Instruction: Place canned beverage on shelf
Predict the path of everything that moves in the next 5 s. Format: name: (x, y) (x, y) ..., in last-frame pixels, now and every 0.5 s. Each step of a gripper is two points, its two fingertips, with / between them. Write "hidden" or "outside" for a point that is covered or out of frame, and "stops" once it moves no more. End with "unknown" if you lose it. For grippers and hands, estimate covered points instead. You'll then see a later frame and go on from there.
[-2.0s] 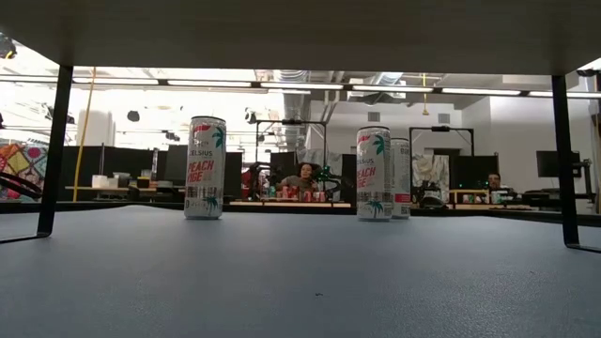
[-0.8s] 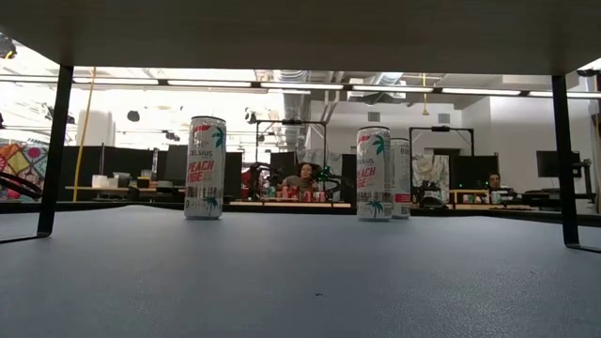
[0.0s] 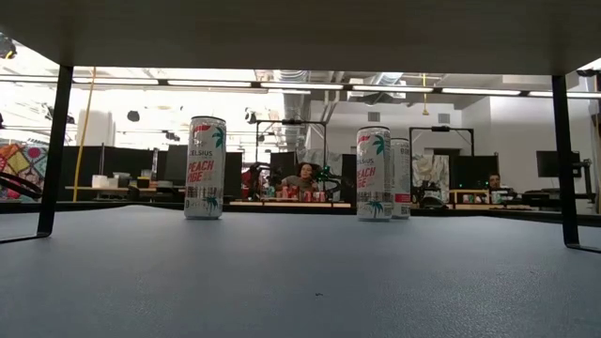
black robot gripper: outside outside outside outside outside outside outside outside (344, 116)/(375, 112) (349, 140)/(380, 131) (351, 135)/(381, 129)

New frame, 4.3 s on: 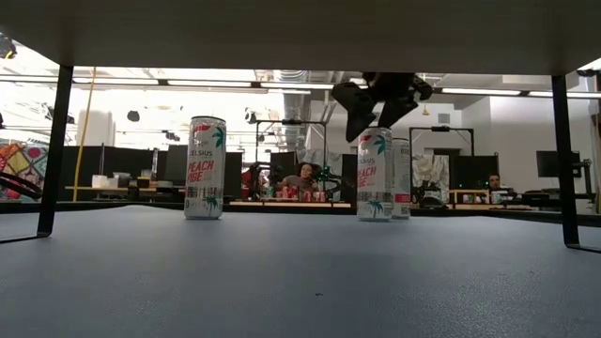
white Celsius Peach Vibe can: (375, 174) (374, 174) (373, 174) (373, 174) (375, 174) (374, 174) (370, 174) (352, 176) (325, 194) (300, 202) (259, 202)
black robot gripper: (348, 142)/(379, 132) (350, 137)/(380, 130) (352, 132)/(381, 127) (354, 128)/(382, 125) (358, 126)/(392, 123) (353, 143)/(389, 140) (355, 160)/(386, 156) (364, 160)/(373, 157) (374, 127)/(380, 127) (367, 108)/(387, 107) (343, 101)/(365, 105)

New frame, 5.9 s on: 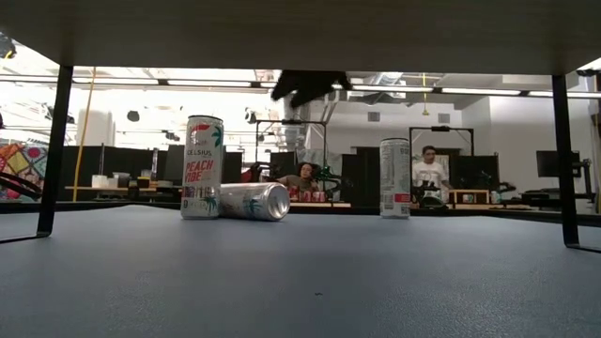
white Celsius Peach Vibe can: (252, 202) (252, 202) (252, 202) (252, 202) (255, 202) (245, 112) hidden hidden hidden hidden hidden
black robot gripper: (274, 100)/(293, 107) (256, 151)/(270, 152) (247, 173)/(271, 177) (242, 204)/(273, 200) (263, 216)/(280, 210) (262, 131)/(276, 126) outside outside outside outside outside

